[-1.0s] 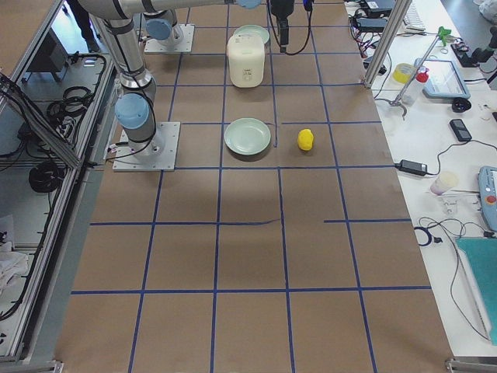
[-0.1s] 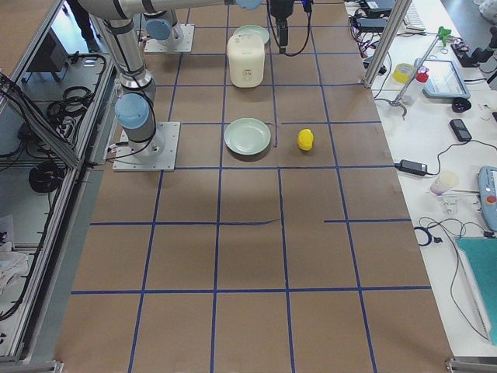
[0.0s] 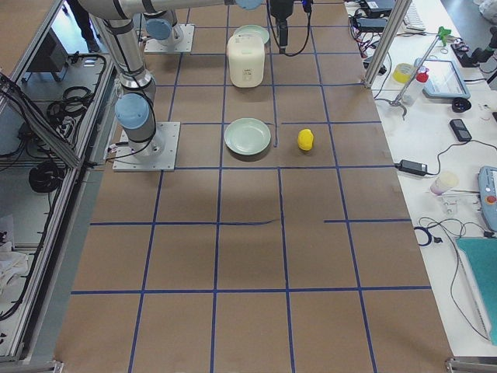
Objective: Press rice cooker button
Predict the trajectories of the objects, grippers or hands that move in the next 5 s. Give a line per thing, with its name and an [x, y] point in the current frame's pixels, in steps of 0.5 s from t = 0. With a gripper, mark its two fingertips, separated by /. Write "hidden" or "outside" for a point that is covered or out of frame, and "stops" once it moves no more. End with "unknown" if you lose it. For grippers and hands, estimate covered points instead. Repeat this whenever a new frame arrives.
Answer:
black robot gripper: [281, 53]/[283, 53] [275, 52]/[278, 52] [270, 51]/[272, 51] [262, 49]/[265, 49] [254, 46]/[257, 46] [250, 47]/[252, 47] [247, 49]/[249, 49] stops

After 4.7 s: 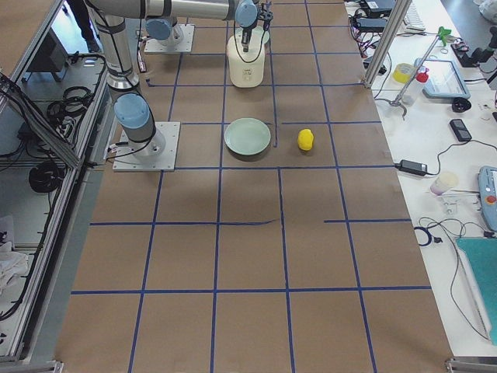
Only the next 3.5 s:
cream rice cooker: [246, 60] [246, 60] [246, 60] [246, 59] [246, 57] [246, 56] [246, 51] [246, 47]
black robot gripper: [245, 52]/[247, 52] [245, 52]/[247, 52] [245, 53]/[248, 53] [249, 51]/[251, 51] [253, 49]/[255, 49] [257, 47]/[259, 47] [268, 49]/[270, 49] [280, 51]/[283, 51]

